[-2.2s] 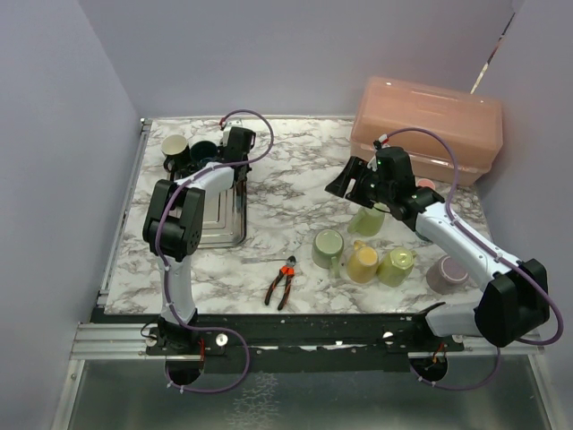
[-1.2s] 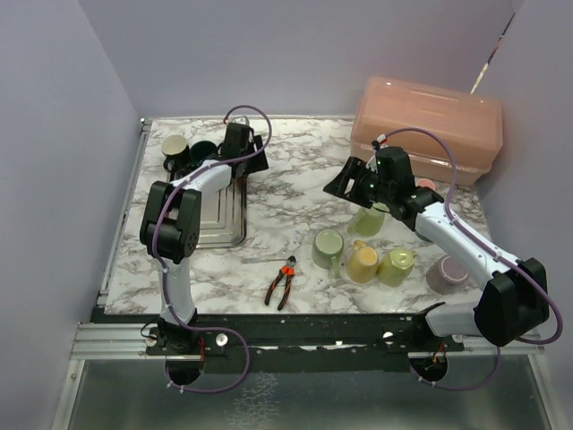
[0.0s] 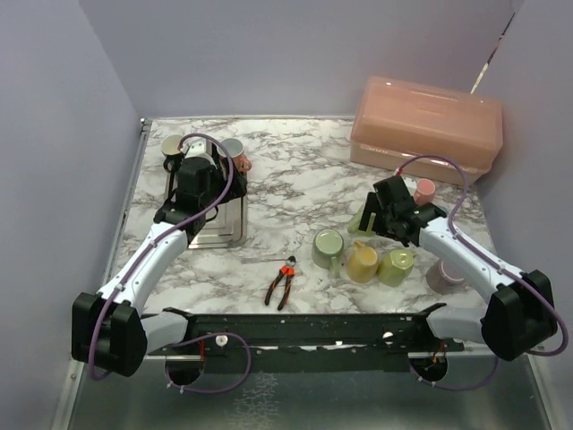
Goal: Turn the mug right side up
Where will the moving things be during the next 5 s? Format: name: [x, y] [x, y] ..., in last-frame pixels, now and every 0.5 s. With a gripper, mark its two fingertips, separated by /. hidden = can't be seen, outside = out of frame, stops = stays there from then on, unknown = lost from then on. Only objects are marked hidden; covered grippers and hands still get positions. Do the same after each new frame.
light green mug: [367, 219] [366, 219] [364, 214] [362, 208] [362, 205] [361, 203] [357, 197] [340, 173] [325, 156] stops
robot's left gripper: [219, 187]/[245, 180] [220, 192]/[245, 184] [220, 197]/[245, 189] [222, 204]/[248, 197] [223, 205]/[248, 198] [222, 208]/[247, 200] [223, 209]/[249, 201] [245, 195]/[267, 186] [300, 181]/[309, 173] [313, 179]/[314, 171] [315, 175]/[312, 169]
robot's right gripper: [364, 225]/[392, 233] [354, 215]/[381, 223] [354, 212]/[368, 216] [356, 211]/[364, 212] [356, 210]/[365, 210] [360, 207]/[367, 208] [362, 206]/[363, 206] [343, 180]/[344, 181] [327, 168]/[327, 169] [321, 168]/[322, 168] [320, 166]/[321, 167]

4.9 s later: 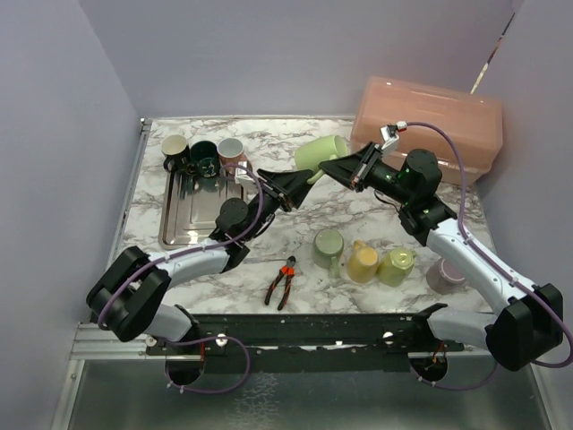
light green mug: [321, 155] [326, 153] [328, 153] [332, 154] [331, 152] [335, 152] [332, 153] [330, 148] [307, 153] [281, 160] [225, 194]
robot's left gripper: [313, 177]/[311, 170] [319, 171]/[317, 169] [321, 170]/[319, 168] [323, 172]/[320, 167] [318, 167]/[318, 167] [321, 168]/[321, 168] [317, 169]/[317, 169] [319, 167]/[319, 166] [319, 171]/[319, 171] [272, 172]/[273, 172] [212, 197]/[214, 196]
robot's right gripper: [320, 166]/[320, 167] [324, 166]/[324, 166] [326, 166]/[326, 166] [327, 171]/[327, 171] [326, 173]/[327, 173] [321, 179]/[324, 182] [324, 175]/[327, 179] [326, 171]/[326, 172] [324, 173]/[329, 180] [336, 184]/[346, 189] [338, 190]/[350, 196]

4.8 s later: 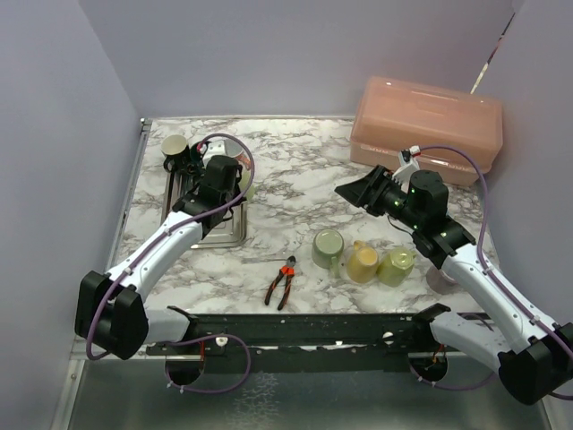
light green mug: [242, 185] [205, 204] [195, 198] [224, 191] [232, 185] [232, 182] [231, 179] stops
robot's left gripper: [236, 190]/[237, 190] [195, 197]/[196, 197] [190, 196]/[191, 195] [223, 193]/[224, 193] [230, 186]/[232, 185] [234, 186]/[250, 179] [237, 178]/[255, 169] [228, 172]/[254, 160] [213, 179]/[241, 167] [218, 186]/[246, 176] [218, 178]/[247, 169]
robot's right gripper: [337, 188]/[349, 194] [339, 189]/[350, 196] [338, 190]/[350, 197] [337, 192]/[349, 198] [336, 193]/[349, 200] [337, 194]/[349, 201] [337, 194]/[350, 201] [339, 197]/[352, 204] [350, 213]/[368, 216] [327, 249]/[348, 245] [329, 254]/[351, 245]

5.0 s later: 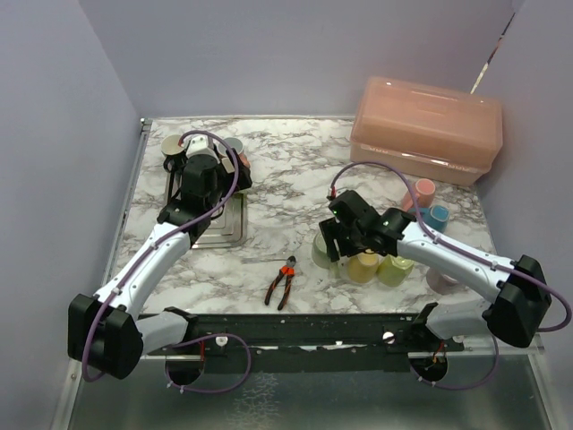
sage green mug: [328, 249] [328, 249] [322, 245] [316, 233] [311, 224] [307, 211] [304, 183] [299, 147] [291, 135] [286, 135] [285, 133]
robot's left gripper: [218, 178]/[247, 169] [217, 182]/[247, 173] [217, 188]/[246, 179] [221, 184]/[249, 174] [221, 180]/[249, 170] [226, 186]/[252, 174] [248, 203]/[268, 189] [266, 184]/[275, 170] [280, 168]/[282, 153] [283, 163]/[284, 155] [286, 156]/[286, 154]
robot's right gripper: [329, 254]/[351, 245] [321, 261]/[341, 255] [320, 260]/[331, 257] [314, 238]/[320, 236] [314, 231]/[317, 230] [309, 222]/[312, 222] [308, 194]/[311, 194] [298, 160]/[300, 161] [291, 151]/[292, 152] [285, 153]/[287, 155] [285, 151]/[286, 153]

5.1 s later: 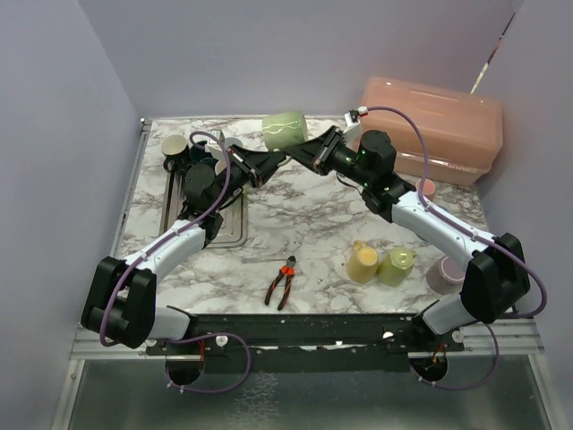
sage green mug: [285, 133] [274, 133] [240, 134] [201, 157] [193, 187] [205, 193] [207, 190] [208, 186] [206, 182] stops
robot's left gripper: [285, 154]/[285, 153] [269, 148]/[269, 147] [238, 148]/[239, 146] [196, 173]/[198, 171] [191, 198]/[193, 197] [206, 196]/[209, 195] [204, 193]/[207, 192] [207, 193]/[209, 192] [209, 190]/[214, 189] [202, 188]/[218, 183] [195, 179]/[225, 170]
robot's right gripper: [285, 151]/[286, 152] [288, 152]/[292, 157] [303, 151]/[309, 157] [312, 152]/[320, 158] [312, 157]/[320, 163] [312, 160]/[320, 166] [312, 161]/[321, 168] [313, 162]/[322, 169] [314, 165]/[322, 172] [316, 171]/[325, 177] [357, 164]/[378, 177]

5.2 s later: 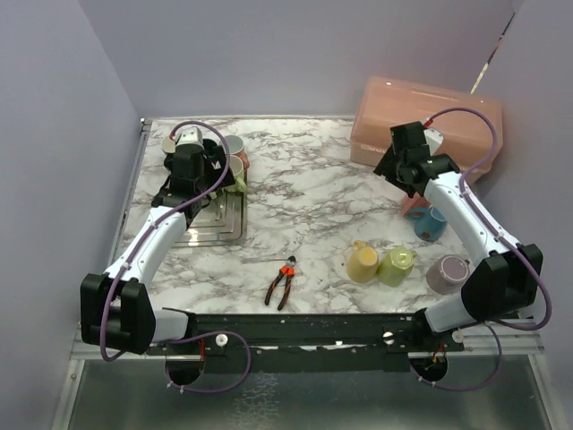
pink mug: [419, 196] [419, 196] [418, 197] [416, 197] [410, 197] [387, 182] [359, 170] [333, 168] [317, 170] [316, 177] [316, 183]
robot's left gripper: [200, 178]/[230, 171] [210, 186]/[238, 179] [211, 184]/[239, 178] [211, 185]/[239, 178] [211, 185]/[239, 178] [219, 183]/[245, 175] [249, 180]/[267, 169] [284, 171]/[293, 159] [290, 175]/[294, 161] [295, 177]/[305, 172] [303, 188]/[318, 188]
robot's right gripper: [383, 172]/[402, 184] [404, 186]/[417, 194] [409, 194]/[421, 202] [409, 200]/[417, 204] [410, 202]/[411, 203] [386, 196]/[388, 197] [352, 166]/[353, 167] [317, 155]/[318, 156] [304, 159]/[304, 159] [305, 166]/[305, 166] [304, 179]/[304, 179]

